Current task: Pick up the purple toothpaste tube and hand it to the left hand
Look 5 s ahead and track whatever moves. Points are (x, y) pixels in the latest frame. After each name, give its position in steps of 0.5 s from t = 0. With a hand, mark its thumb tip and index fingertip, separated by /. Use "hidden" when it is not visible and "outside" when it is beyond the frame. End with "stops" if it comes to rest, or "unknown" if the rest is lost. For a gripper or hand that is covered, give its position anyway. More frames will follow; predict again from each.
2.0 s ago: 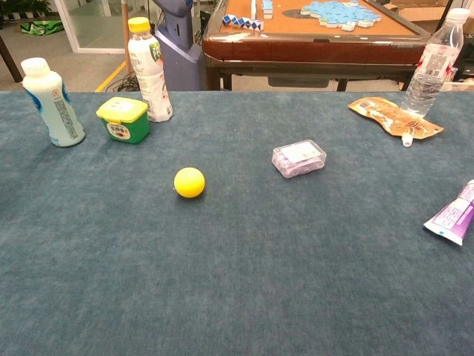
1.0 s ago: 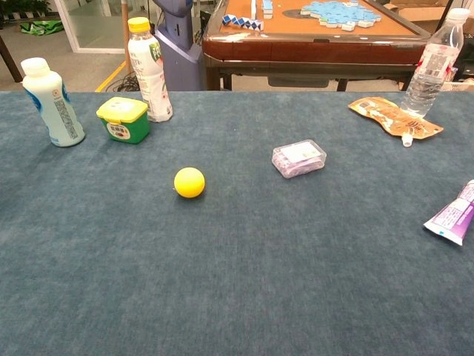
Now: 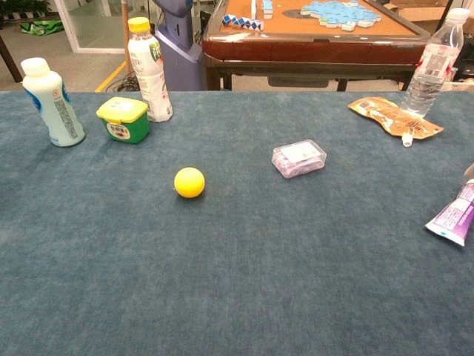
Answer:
purple toothpaste tube: (458, 211) (447, 205) (447, 205) (443, 203) (450, 205) (450, 205) (413, 205) (372, 205) (398, 208) (398, 208) (416, 202)
right robot hand: (473, 230)/(465, 175) (470, 208)/(432, 151) outside (452, 198)/(419, 148) (418, 207)/(378, 154) (473, 219)/(454, 167) (441, 221)/(403, 171) (400, 218)/(357, 164) (412, 255)/(347, 192) (424, 273)/(356, 214) (458, 254)/(392, 199)

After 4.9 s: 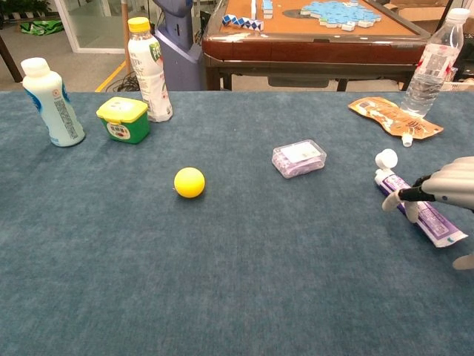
purple toothpaste tube: (415, 203) (421, 200) (421, 200) (416, 205) (416, 205) (416, 205) (415, 205) (412, 195) (392, 168) (334, 134) (281, 151)
left robot hand: outside outside outside outside outside outside outside outside outside (29, 134)/(85, 59) (90, 169)/(162, 103)
right robot hand: (454, 265)/(384, 208) (473, 210)/(424, 162) (434, 216)/(390, 164) (418, 231)/(369, 177) (421, 212)/(398, 182) (416, 221)/(399, 198) (412, 215)/(401, 197) (404, 203)/(397, 186) (382, 174)/(375, 158) (325, 140)/(316, 124) (274, 157)/(265, 141)

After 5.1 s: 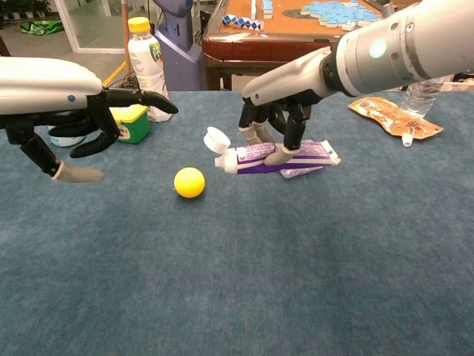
purple toothpaste tube: (271, 156) (245, 159) (238, 152) (236, 143) (241, 136) (231, 150) (175, 163) (126, 155) (98, 151) (81, 145) (81, 146)
left robot hand: (102, 176)/(176, 111) (130, 191)/(204, 130) (115, 196)/(186, 137) (96, 190)/(162, 128) (81, 176)/(141, 109) (16, 133)/(104, 63) (0, 102)/(106, 22) (0, 95)/(128, 12) (0, 88)/(145, 14) (0, 85)/(151, 19) (0, 82)/(147, 8)
right robot hand: (265, 162)/(256, 145) (239, 166)/(231, 150) (233, 156)/(225, 140) (231, 146)/(225, 129) (235, 139)/(229, 121) (226, 153)/(223, 131) (171, 165)/(174, 143) (121, 158)/(130, 135) (92, 152)/(105, 131) (74, 146)/(90, 127) (72, 145)/(87, 128)

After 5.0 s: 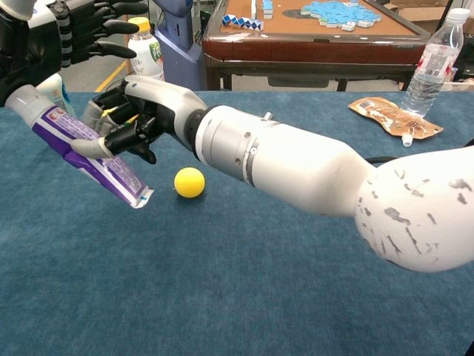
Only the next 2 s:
purple toothpaste tube: (81, 146) (81, 145) (183, 194) (219, 225) (215, 215)
left robot hand: (0, 82)/(147, 8) (0, 82)/(147, 8) (0, 85)/(112, 11) (0, 100)/(98, 26) (24, 123)/(60, 31)
right robot hand: (72, 145)/(87, 128) (71, 142)/(86, 125) (172, 194)/(173, 176) (224, 217)/(198, 192) (321, 139)/(293, 102)

